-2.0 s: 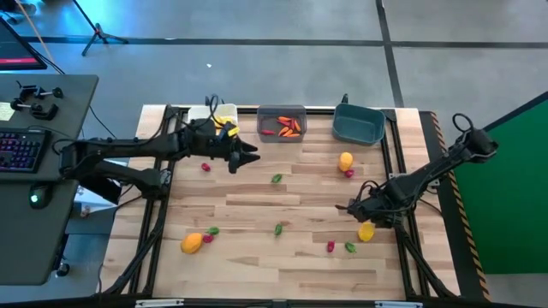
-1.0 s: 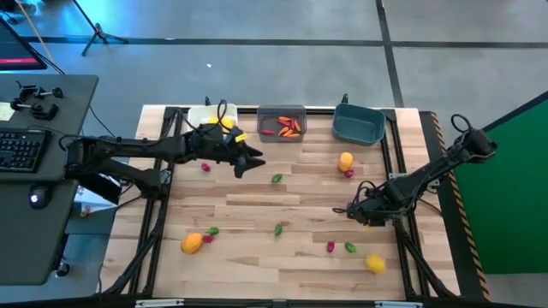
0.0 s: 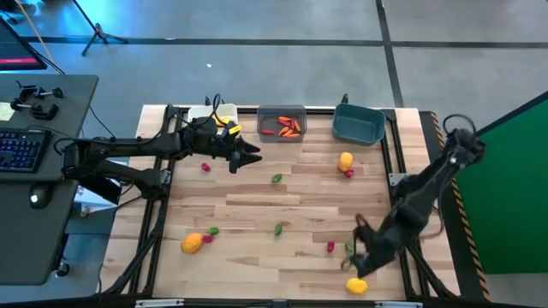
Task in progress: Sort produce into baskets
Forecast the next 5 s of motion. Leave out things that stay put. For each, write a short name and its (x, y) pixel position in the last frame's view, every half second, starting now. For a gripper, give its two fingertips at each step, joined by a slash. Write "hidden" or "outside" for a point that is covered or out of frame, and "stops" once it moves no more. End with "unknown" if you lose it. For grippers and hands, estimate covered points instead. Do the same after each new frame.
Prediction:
yellow lemon: (356, 286) (355, 285) (355, 286) (357, 288) (354, 283) (345, 269) (322, 230) (295, 173) (281, 149) (278, 152) (273, 144)
robot's left gripper: (260, 151)/(261, 158) (259, 151)/(261, 159) (259, 151)/(261, 159) (259, 152)/(260, 160) (258, 153)/(260, 160) (259, 148)/(260, 154) (256, 139)/(255, 140) (256, 137)/(253, 141) (268, 137)/(265, 149) (282, 144)/(278, 157) (281, 146)/(278, 152)
robot's right gripper: (361, 278)/(373, 271) (354, 301)/(368, 292) (355, 290)/(361, 273) (363, 296)/(366, 277) (357, 294)/(361, 276) (350, 281)/(354, 274) (320, 231)/(324, 224) (285, 169)/(288, 161) (279, 157)/(281, 149) (276, 158)/(278, 150) (275, 157)/(279, 145)

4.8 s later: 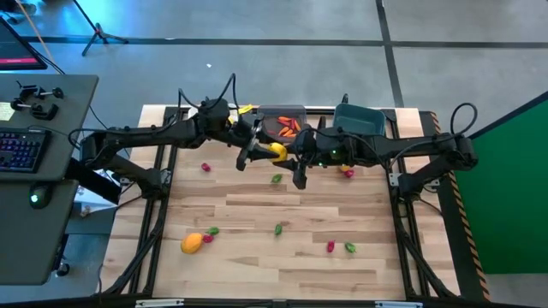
yellow lemon: (277, 152) (267, 131) hidden (202, 116) (202, 119) (201, 123) (200, 125) (200, 126) (200, 126) hidden hidden
small orange mango: (345, 161) (345, 161) (345, 161) (345, 161) (345, 161) (345, 161) (345, 161) (345, 162) hidden (275, 135) (271, 137)
robot's left gripper: (282, 147)/(279, 156) (270, 123)/(269, 129) (224, 111)/(227, 114) (200, 111)/(205, 112) (196, 111)/(205, 112) (199, 101)/(208, 104) (218, 103)/(222, 105) (217, 113)/(220, 114) (223, 109)/(224, 111) (232, 123)/(231, 128) (256, 125)/(254, 138)
robot's right gripper: (276, 158)/(278, 150) (277, 153)/(283, 137) (280, 148)/(287, 132) (281, 144)/(288, 128) (284, 145)/(293, 130) (313, 158)/(324, 146) (337, 164)/(353, 163) (339, 162)/(354, 164) (326, 159)/(335, 159) (276, 143)/(280, 135) (264, 146)/(266, 136)

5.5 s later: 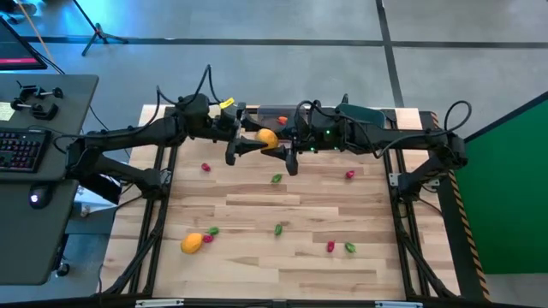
small orange mango: (266, 139) (262, 133) (227, 111) (218, 119) (210, 127) (209, 130) stops
robot's left gripper: (269, 131)/(267, 144) (263, 125)/(262, 134) (227, 103)/(231, 109) (203, 108)/(210, 112) (203, 121)/(210, 125) (194, 121)/(206, 128) (192, 156)/(201, 164) (186, 196)/(194, 208) (183, 230)/(193, 243) (183, 237)/(194, 250) (187, 238)/(193, 247)
robot's right gripper: (264, 147)/(266, 136) (264, 147)/(269, 130) (267, 147)/(273, 129) (267, 146)/(275, 129) (267, 146)/(275, 129) (270, 147)/(277, 129) (271, 151)/(277, 133) (270, 156)/(277, 138) stops

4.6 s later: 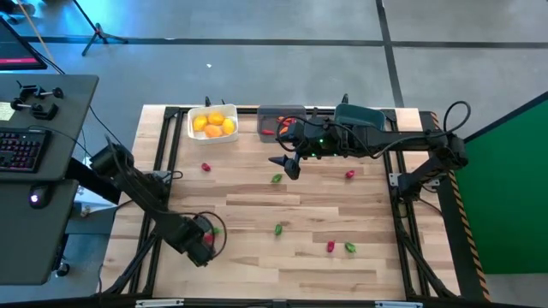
small orange mango: (213, 131) (213, 131) (213, 131) (213, 131) (211, 131) (204, 132) stops
large orange mango: hidden (197, 236) (201, 192) (214, 130) (219, 126) (218, 130) stops
robot's left gripper: (183, 237)/(194, 250) (188, 239)/(192, 246) (193, 196)/(199, 200) (210, 136)/(217, 138) (218, 126)/(225, 127) (213, 129)/(221, 130) (206, 129)/(219, 131) (229, 127)/(231, 128) (226, 148)/(226, 148) (218, 160)/(218, 160) (217, 160)/(217, 160)
robot's right gripper: (271, 159)/(277, 140) (271, 159)/(277, 140) (271, 156)/(278, 138) (274, 138)/(283, 121) (278, 124)/(288, 108) (281, 117)/(291, 101) (282, 117)/(291, 100) (285, 120)/(289, 112) (278, 149)/(279, 148) (268, 206)/(274, 201) (274, 224)/(285, 221)

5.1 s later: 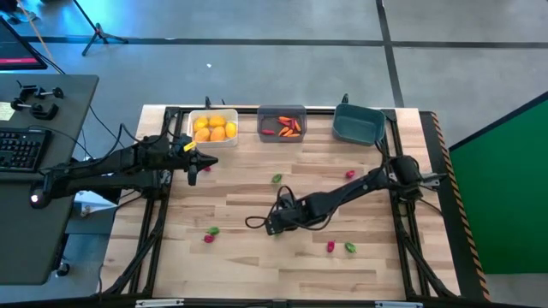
small green pepper: (278, 229) hidden hidden (300, 175) (299, 173) (299, 172) (300, 173) hidden hidden hidden hidden
robot's right gripper: (275, 225)/(285, 222) (274, 232)/(283, 230) (288, 201)/(289, 200) (331, 129)/(331, 129) (311, 172)/(312, 163) (302, 176)/(301, 166) (301, 178)/(299, 169) (300, 163)/(300, 162) (342, 119)/(343, 119) (346, 123)/(350, 121) (341, 111)/(353, 107)

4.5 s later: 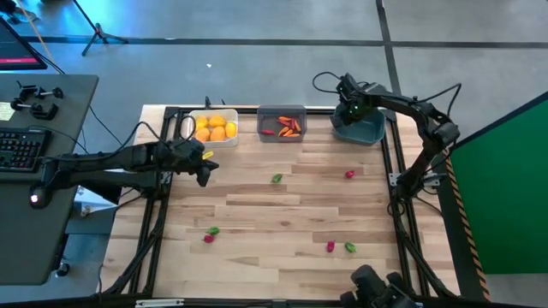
small red pepper: hidden hidden hidden hidden hidden (259, 113) (269, 114) (281, 115) (280, 113) (297, 108) (320, 106)
robot's left gripper: (218, 166)/(218, 166) (209, 167)/(213, 167) (203, 166)/(213, 167) (215, 166)/(218, 167) (260, 141)/(260, 142) (260, 117)/(260, 118) (275, 110)/(275, 111) (282, 114)/(282, 115) (282, 113)/(281, 115) (270, 93)/(270, 102) (270, 114)/(270, 116)
robot's right gripper: (346, 123)/(350, 121) (341, 111)/(353, 107) (344, 106)/(356, 100) (344, 106)/(355, 99) (316, 139)/(318, 131) (286, 133)/(286, 125) (278, 126)/(279, 119) (278, 123)/(279, 118) (279, 120)/(279, 120) (284, 112)/(284, 112) (347, 112)/(347, 112)

